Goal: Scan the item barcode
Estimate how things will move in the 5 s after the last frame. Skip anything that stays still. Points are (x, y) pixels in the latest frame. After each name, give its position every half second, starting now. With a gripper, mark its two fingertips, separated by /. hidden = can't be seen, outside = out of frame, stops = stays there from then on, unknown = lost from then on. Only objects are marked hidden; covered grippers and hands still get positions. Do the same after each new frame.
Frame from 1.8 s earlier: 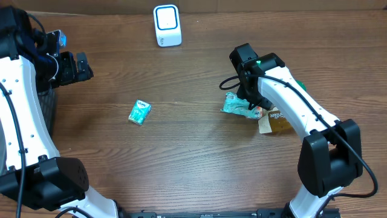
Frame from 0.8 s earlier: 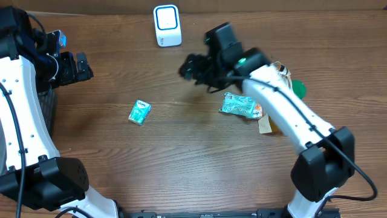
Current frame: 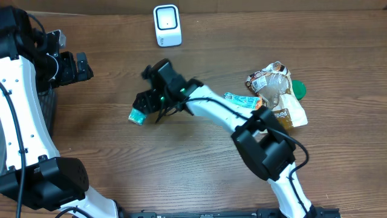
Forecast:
small teal tissue pack: (140, 113) (141, 112) (143, 113) (146, 114) hidden hidden hidden (151, 109) (151, 109) (150, 110) (160, 106)
robot's right gripper: (135, 109)/(149, 103) (137, 112)/(149, 106) (147, 116)/(160, 109) (140, 107)/(152, 100) (123, 124)/(133, 118) (137, 130)/(143, 127) (171, 113)/(176, 113) (155, 109)/(167, 110) (158, 111)/(165, 111) (156, 112)/(162, 113) (164, 116)/(164, 116)

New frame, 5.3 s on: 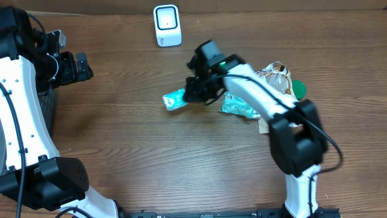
small teal tissue pack: (175, 99) (178, 119) (180, 120) (179, 118) (179, 116) (169, 119) (171, 121) (172, 122) (171, 114) (169, 96) (171, 87)
robot's right gripper: (184, 101)/(184, 101) (184, 113)/(186, 111) (187, 108)/(201, 105) (179, 131)/(189, 133) (182, 127)/(182, 127) (175, 127)/(175, 127) (171, 124)/(183, 120) (177, 125)/(185, 124) (177, 130)/(177, 130) (174, 105)/(174, 105) (177, 97)/(177, 98)

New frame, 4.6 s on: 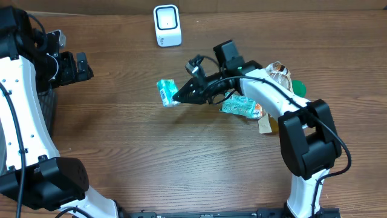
small teal tissue pack: (168, 93) (172, 86) (177, 77) (184, 68) (190, 59) (206, 68) hidden hidden hidden (170, 17) (169, 18)
robot's right gripper: (176, 100)/(176, 100) (177, 97)/(177, 97) (208, 68)/(208, 68) (210, 66)/(210, 66) (200, 67)/(200, 67) (213, 75)/(213, 75) (209, 4)/(209, 4) (183, 2)/(184, 2) (179, 23)/(179, 23) (175, 17)/(175, 17) (172, 18)/(172, 18)

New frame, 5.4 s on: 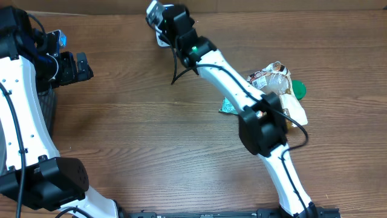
small teal tissue pack: hidden (195, 30) (202, 59) (211, 96) (214, 110) stops
robot's right gripper: (170, 17)/(170, 17) (198, 35)/(198, 35) (225, 84)/(225, 84) (220, 112)/(224, 111) (214, 110)/(231, 109) (228, 98)/(259, 90) (252, 122)/(286, 111) (254, 87)/(290, 79) (266, 105)/(299, 98) (264, 122)/(295, 115) (263, 127)/(292, 121)

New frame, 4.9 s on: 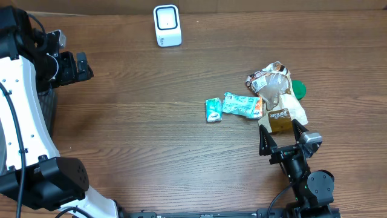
robot's left gripper: (62, 83)/(93, 74) (62, 83)/(93, 74) (62, 83)/(93, 74) (62, 83)/(93, 74) (62, 83)/(93, 74) (62, 83)/(93, 74) (62, 83)/(93, 74) (99, 70)/(133, 72) (126, 74)/(163, 90) (121, 64)/(158, 83) (125, 103)/(159, 119)

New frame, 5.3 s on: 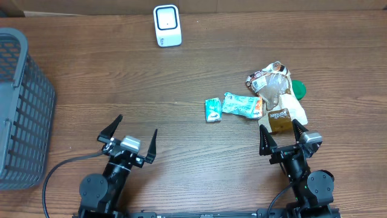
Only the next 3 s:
robot's left gripper: (121, 116)/(154, 129) (112, 119)/(146, 128) (116, 124)/(149, 133) stops

